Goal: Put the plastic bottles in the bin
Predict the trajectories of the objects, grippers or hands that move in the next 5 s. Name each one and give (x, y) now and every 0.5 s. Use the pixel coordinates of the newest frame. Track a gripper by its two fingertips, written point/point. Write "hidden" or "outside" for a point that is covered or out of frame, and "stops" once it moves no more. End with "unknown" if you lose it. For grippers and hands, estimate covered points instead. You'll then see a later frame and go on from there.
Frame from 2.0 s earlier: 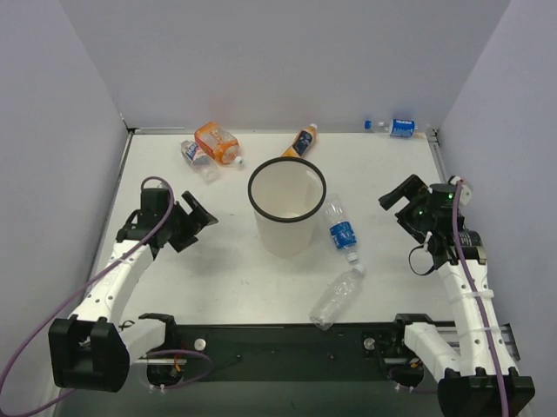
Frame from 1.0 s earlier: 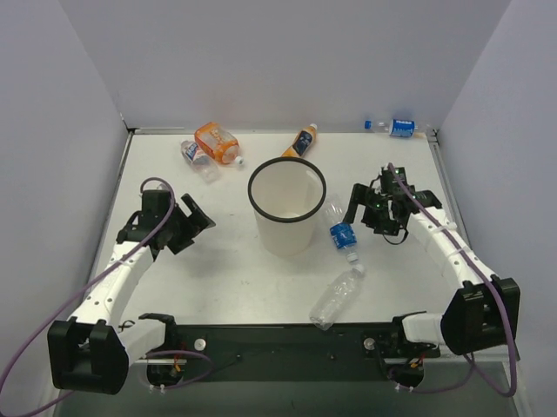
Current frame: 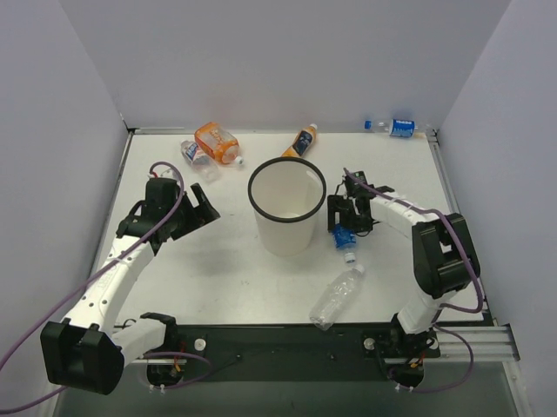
clear bottle with blue label: (342, 228) (358, 199) (325, 181) (294, 164) (297, 188) (284, 203) (279, 212) (281, 210) (286, 203) (282, 209) (282, 210)
clear bottle with blue, orange and white label: (199, 160) (199, 160) (199, 160) (199, 160) (199, 160) (199, 160) (200, 160) (201, 159) (200, 158) (212, 146) (252, 146)
robot's left gripper: (194, 227)/(218, 215) (195, 226)/(219, 214) (196, 225)/(219, 213) (178, 207)/(201, 192) (174, 192)/(194, 174) (182, 181)/(199, 165) (184, 161)/(201, 146) (192, 169)/(207, 159) (192, 174)/(206, 166) (197, 160)/(212, 151) (254, 156)/(270, 160)
robot's right gripper: (331, 230)/(354, 231) (346, 201)/(366, 202) (328, 156)/(349, 152) (282, 168)/(300, 160) (275, 165)/(303, 152) (313, 178)/(345, 166) (325, 205)/(357, 197) (325, 205)/(357, 197) (325, 205)/(357, 199) (342, 204)/(372, 207) (342, 213)/(372, 217)

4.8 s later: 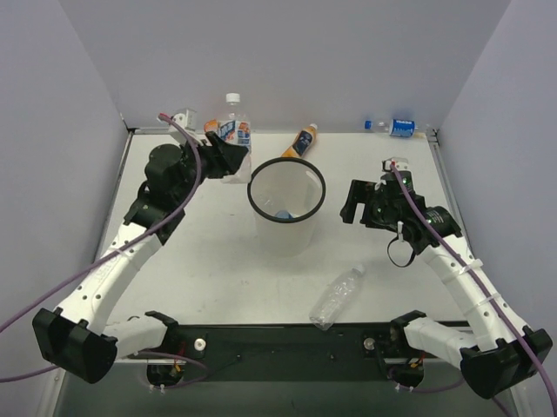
clear bottle with blue, orange and white label: (234, 140) (286, 159) (300, 198) (300, 198) (299, 200) (297, 205) (294, 210) (285, 216) stops
robot's left gripper: (230, 149)/(246, 148) (274, 169)/(291, 176) (263, 162)/(289, 172) (211, 159)/(240, 158) (215, 173)/(243, 170) (231, 175)/(255, 173) (235, 179)/(257, 176) (230, 177)/(253, 173) (197, 157)/(222, 145) (211, 155)/(233, 145) (224, 162)/(243, 157)
robot's right gripper: (342, 212)/(372, 216) (343, 214)/(373, 218) (344, 221)/(374, 225) (344, 237)/(373, 241) (334, 169)/(359, 171) (309, 164)/(328, 166) (301, 186)/(314, 186) (302, 186)/(317, 186) (346, 200)/(370, 202) (348, 215)/(374, 218) (349, 215)/(375, 218)

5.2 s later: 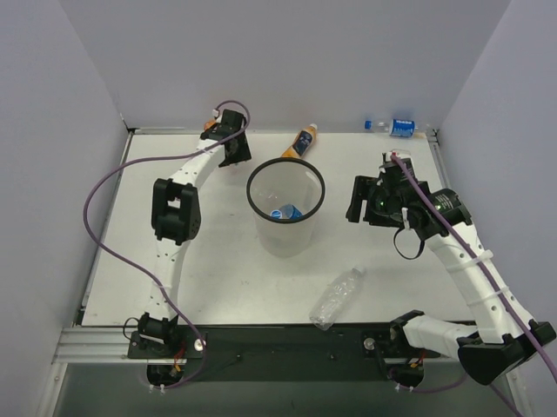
large bottle with orange label: (224, 141) (222, 139) (218, 142) (218, 138) (231, 149) (263, 178) (277, 183) (281, 187) (284, 191) (286, 195) (288, 196)
robot's left gripper: (228, 165)/(244, 160) (228, 162)/(238, 160) (221, 168)/(230, 166) (208, 164)/(218, 160) (219, 184)/(227, 181) (245, 215)/(253, 212) (254, 211)/(264, 208) (260, 207)/(270, 204) (264, 185)/(287, 178) (237, 166)/(260, 161) (201, 167)/(224, 159)
robot's right gripper: (349, 215)/(375, 218) (346, 216)/(372, 219) (344, 214)/(368, 217) (338, 202)/(362, 206) (339, 194)/(362, 198) (325, 172)/(347, 175) (290, 141)/(311, 143) (284, 165)/(303, 167) (289, 168)/(307, 170) (294, 178)/(312, 179) (277, 183)/(296, 182)

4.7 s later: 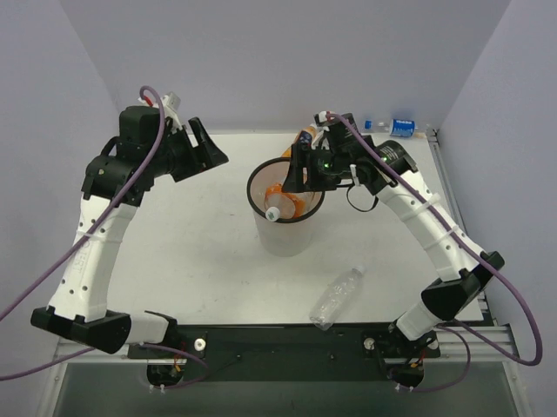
large bottle with orange label: (287, 196) (289, 196) (291, 196) (296, 195) (301, 193) (300, 191) (300, 191) (295, 186) (287, 169) (281, 152) (277, 149)
translucent bin with black rim: (285, 207) (285, 207) (285, 207) (289, 206) (293, 205) (293, 205) (293, 205) (289, 200) (281, 183) (275, 169) (270, 165)
robot's left gripper: (205, 167)/(227, 158) (203, 172)/(225, 163) (205, 179)/(227, 172) (205, 181)/(226, 174) (224, 185)/(244, 178) (246, 172)/(262, 170) (255, 177)/(268, 177) (254, 176)/(257, 176) (248, 161)/(251, 161) (241, 147)/(244, 147) (233, 144)/(235, 144)
robot's right gripper: (284, 188)/(303, 187) (281, 181)/(300, 181) (273, 181)/(294, 176) (277, 193)/(298, 185) (288, 185)/(314, 178) (329, 195)/(355, 191) (344, 220)/(368, 218) (350, 248)/(373, 250) (344, 254)/(367, 260) (342, 265)/(364, 272) (339, 272)/(359, 279)

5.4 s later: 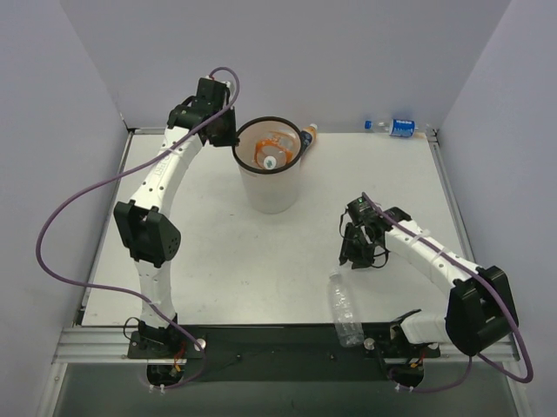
clear unlabeled bottle: (345, 309) (348, 309) (346, 309) (341, 301) (325, 266) (299, 214) (260, 155) (253, 142) (252, 133) stops
robot's left gripper: (234, 144)/(237, 144) (230, 144)/(244, 142) (215, 136)/(239, 130) (204, 148)/(229, 141) (199, 157)/(224, 150) (191, 170)/(215, 161) (191, 172)/(214, 161) (186, 177)/(209, 165) (187, 179)/(210, 167) stops
robot's right gripper: (342, 263)/(352, 266) (332, 261)/(352, 260) (325, 268)/(343, 264) (330, 275)/(343, 273) (317, 244)/(327, 243) (296, 155)/(307, 152) (259, 106)/(269, 104) (245, 77)/(256, 75) (244, 85)/(254, 81) (240, 99)/(250, 94) (237, 105)/(258, 95)

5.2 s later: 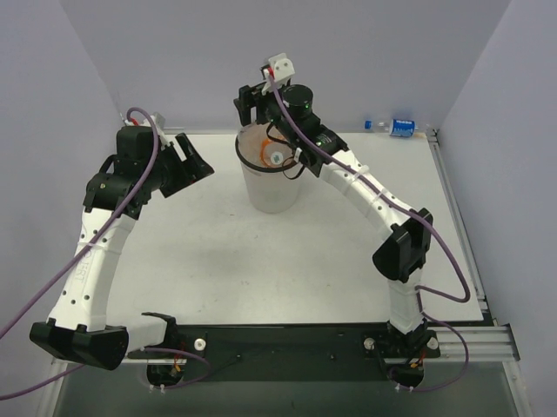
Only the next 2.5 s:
robot's left gripper: (189, 181)/(212, 169) (190, 180)/(212, 168) (202, 194)/(224, 182) (214, 228)/(236, 219) (211, 234)/(232, 225) (213, 237)/(233, 227)
robot's right gripper: (235, 101)/(261, 90) (259, 122)/(287, 112) (325, 174)/(354, 171) (351, 223)/(385, 231) (366, 229)/(398, 246) (368, 237)/(400, 254)

